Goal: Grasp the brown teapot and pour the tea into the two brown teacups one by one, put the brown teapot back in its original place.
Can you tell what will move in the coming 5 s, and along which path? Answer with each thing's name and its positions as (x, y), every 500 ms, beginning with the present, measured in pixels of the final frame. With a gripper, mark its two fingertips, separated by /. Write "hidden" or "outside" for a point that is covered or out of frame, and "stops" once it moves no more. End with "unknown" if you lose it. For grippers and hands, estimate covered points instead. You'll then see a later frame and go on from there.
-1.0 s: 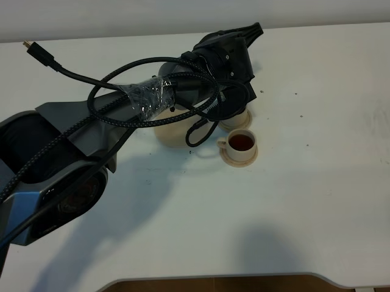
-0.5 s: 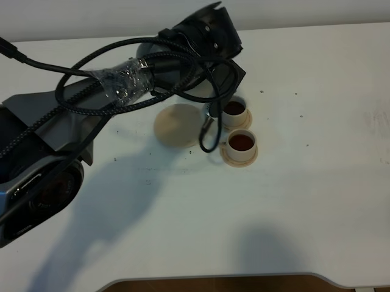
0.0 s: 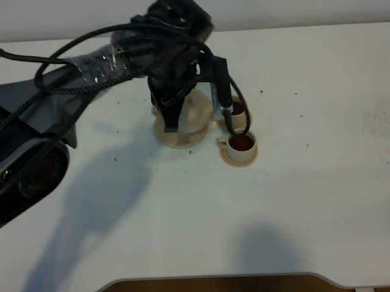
brown teapot: (190, 111) (196, 112) (195, 107) (186, 112) (175, 121) (176, 120) stops
black robot gripper: (160, 116)/(171, 130) (171, 119)/(188, 132) (170, 114)/(187, 126) (162, 121)/(184, 128) (155, 132)/(179, 135) (156, 133)/(180, 135) (158, 133)/(181, 136) (153, 124)/(177, 122) (71, 187)/(105, 187) outside outside

